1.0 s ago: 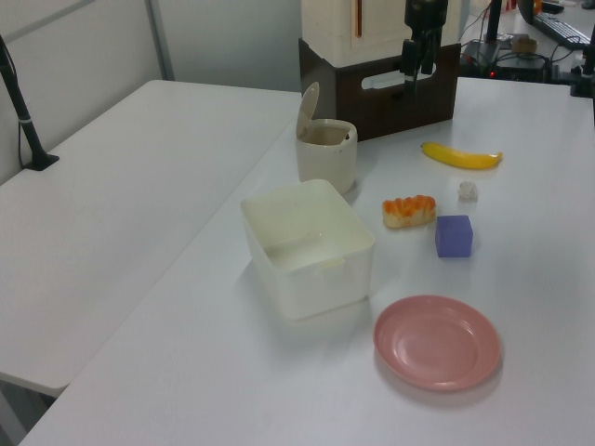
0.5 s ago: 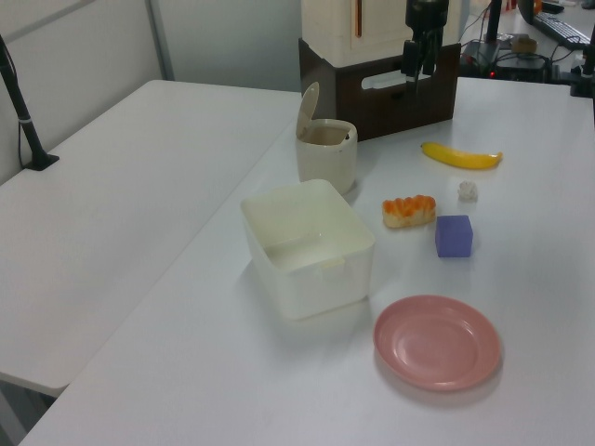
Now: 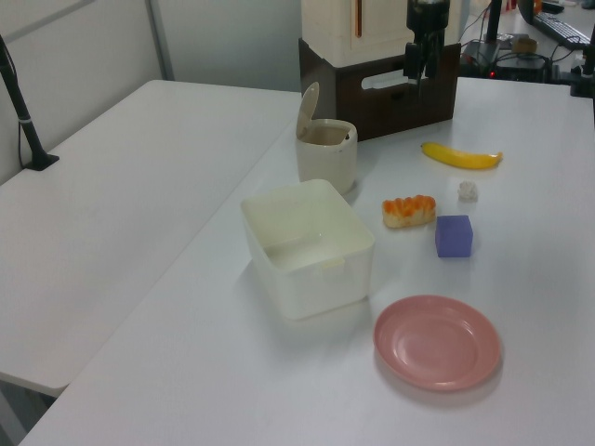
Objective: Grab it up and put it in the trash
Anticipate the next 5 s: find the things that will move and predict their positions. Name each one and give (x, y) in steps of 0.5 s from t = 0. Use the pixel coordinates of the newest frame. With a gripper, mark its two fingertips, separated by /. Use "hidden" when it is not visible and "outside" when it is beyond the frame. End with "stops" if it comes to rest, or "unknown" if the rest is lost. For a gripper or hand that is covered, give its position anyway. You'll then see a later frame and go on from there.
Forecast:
gripper: (430, 77)/(414, 94) (431, 79)/(415, 95) (431, 86)/(418, 103) (426, 108)/(420, 126) (417, 131)/(420, 150) (406, 166)/(414, 187) (404, 188)/(413, 209) (405, 194)/(414, 215) (407, 193)/(418, 213) (437, 175)/(454, 191) (458, 188)/(476, 201)

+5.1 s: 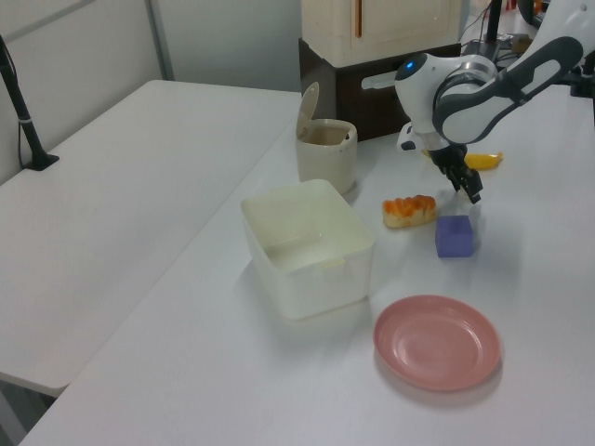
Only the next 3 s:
crumpled white paper ball: (468, 191) (452, 170) (405, 126) (354, 111) (338, 128) hidden hidden
gripper: (461, 189)/(476, 201) (466, 182)/(472, 186) (402, 120)/(405, 125) (357, 103)/(354, 110) (353, 100)/(337, 118) (373, 109)/(357, 126) (424, 92)/(406, 107)

